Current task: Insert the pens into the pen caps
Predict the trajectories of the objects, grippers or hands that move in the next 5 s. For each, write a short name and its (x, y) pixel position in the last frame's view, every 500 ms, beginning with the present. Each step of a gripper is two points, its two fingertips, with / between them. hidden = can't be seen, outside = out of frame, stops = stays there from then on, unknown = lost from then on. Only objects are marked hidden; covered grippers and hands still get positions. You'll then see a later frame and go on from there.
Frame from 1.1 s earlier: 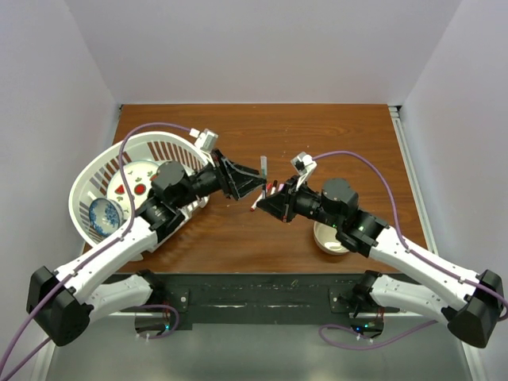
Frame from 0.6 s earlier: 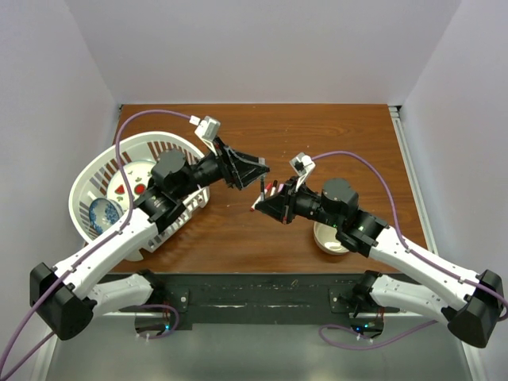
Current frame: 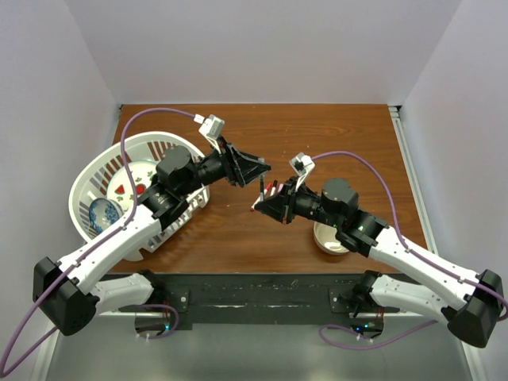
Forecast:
dark pen with grey cap: (262, 179) (261, 177) (259, 178) (259, 177) (262, 174) (258, 184) (256, 191) (250, 192) (250, 194) stops
robot's left gripper: (262, 159)/(270, 165) (268, 164)/(268, 165) (263, 165)/(263, 165) (262, 165)/(262, 165) (265, 162)/(265, 162) (263, 163)/(263, 163) (265, 170)/(265, 170) (256, 175)/(257, 175) (251, 176)/(257, 177) (248, 146)/(268, 156) (240, 177)/(254, 194)
robot's right gripper: (256, 205)/(257, 205) (257, 202)/(257, 201) (257, 197)/(258, 196) (260, 195)/(260, 195) (264, 193)/(264, 193) (275, 196)/(285, 185) (289, 208)/(308, 194) (291, 209)/(311, 196) (295, 206)/(316, 195) (303, 201)/(325, 193) (310, 195)/(334, 192)

